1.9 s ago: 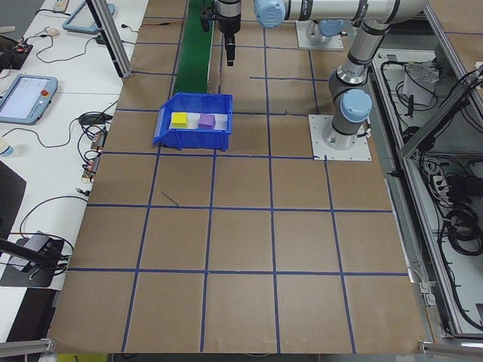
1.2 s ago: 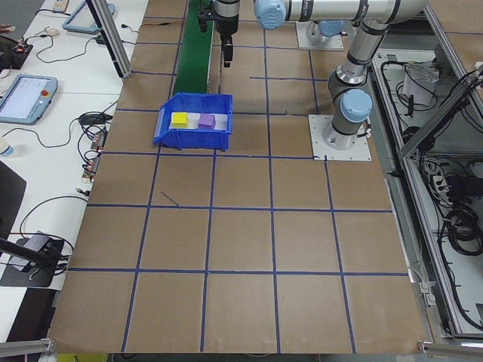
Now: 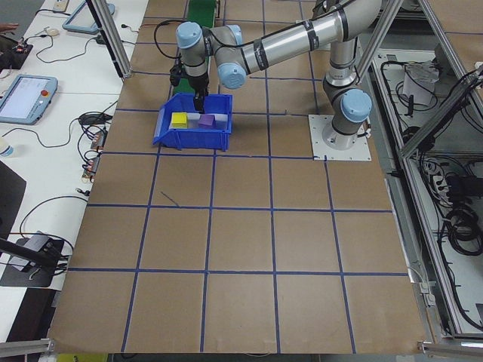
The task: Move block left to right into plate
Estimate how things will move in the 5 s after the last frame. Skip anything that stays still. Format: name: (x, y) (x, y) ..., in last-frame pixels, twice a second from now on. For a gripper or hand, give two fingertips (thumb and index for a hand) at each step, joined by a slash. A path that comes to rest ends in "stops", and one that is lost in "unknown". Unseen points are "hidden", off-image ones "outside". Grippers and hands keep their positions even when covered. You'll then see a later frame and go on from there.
purple block: (207, 121) (207, 121) (201, 114) (195, 106) (189, 97) (189, 85) (189, 72) (189, 74) (190, 72) (191, 68) (191, 63)
robot's left gripper: (202, 113)/(205, 97) (201, 123)/(204, 107) (207, 128)/(209, 118) (202, 123)/(203, 118) (188, 93)/(189, 89) (186, 74)/(188, 70) (190, 73)/(192, 68) (189, 77)/(194, 63) (183, 80)/(187, 67) (174, 103)/(178, 89) (173, 120)/(176, 105)
robot's right gripper: outside outside outside outside outside outside outside outside outside outside (230, 11)/(232, 1)

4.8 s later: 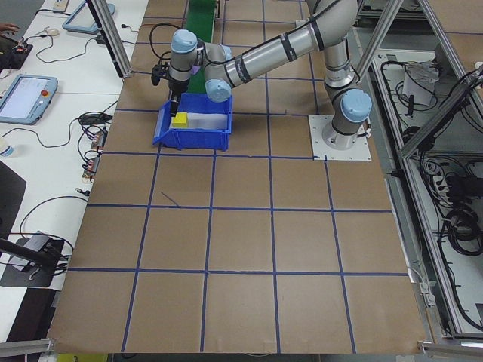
purple block: (191, 65) (192, 60) (192, 55) (193, 51) (194, 48) (195, 44) (195, 40) hidden hidden hidden (198, 23)
yellow block: (179, 121) (179, 121) (179, 121) (176, 108) (173, 92) (180, 79) (188, 66) (190, 68) (192, 70) (192, 65) (193, 61)
robot's left gripper: (173, 116)/(177, 101) (171, 124)/(174, 109) (172, 125)/(174, 116) (170, 120)/(171, 113) (164, 92)/(166, 84) (169, 68)/(172, 60) (181, 66)/(185, 57) (182, 73)/(188, 58) (178, 73)/(184, 59) (187, 74)/(192, 60) (209, 69)/(211, 54)
robot's right gripper: (228, 2)/outside (232, 18)/(234, 8) (232, 18)/(234, 8) (226, 15)/(228, 4) (206, 9)/(209, 1) (195, 10)/(199, 6) (197, 5)/(200, 4) (203, 8)/(205, 8) stops

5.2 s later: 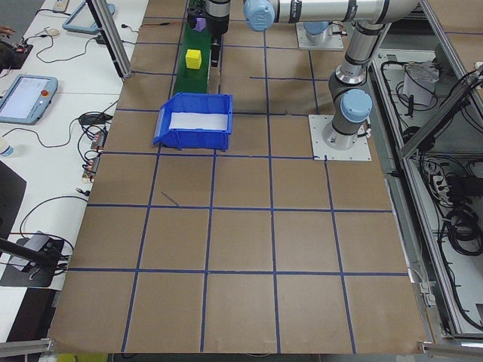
purple block: (198, 23) (199, 20) (200, 16) (200, 13) (201, 9) hidden hidden hidden hidden hidden hidden
yellow block: (193, 59) (194, 55) (194, 50) (195, 46) (195, 42) (196, 38) (197, 34) (198, 30) (198, 27) (198, 24) (199, 20)
robot's right gripper: (201, 8)/(205, 8) (198, 7)/(203, 8) (195, 10)/(200, 10) (193, 12)/(198, 12) (194, 14)/(199, 14) (202, 17)/(204, 15) (202, 16)/(204, 14) outside outside outside outside

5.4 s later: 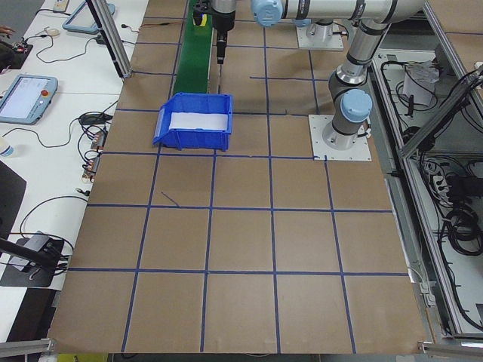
yellow block: (199, 18) (200, 14) (200, 11) (201, 8) (201, 5) (202, 2) hidden hidden hidden hidden hidden
human hand: (9, 37)/(15, 31) (9, 37)/(15, 31) (9, 37)/(15, 31) (9, 37)/(15, 31) (9, 37)/(15, 31) (9, 37)/(15, 31) (9, 37)/(15, 31) (10, 37)/(16, 31) (10, 42)/(16, 36) (10, 47)/(17, 42) (10, 43)/(16, 38)
robot's right gripper: outside outside outside (195, 5)/(199, 3) (198, 10)/(202, 8) (203, 12)/(204, 10) outside outside outside outside outside

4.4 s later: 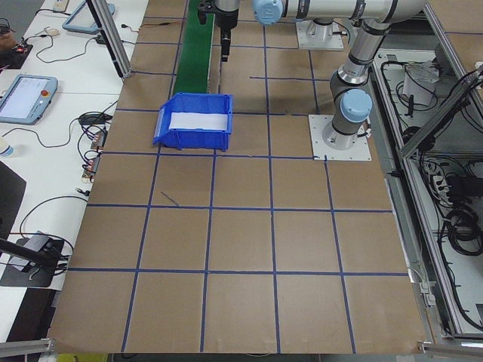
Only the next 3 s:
human hand: (11, 48)/(17, 43) (10, 44)/(16, 39) (9, 39)/(16, 34) stops

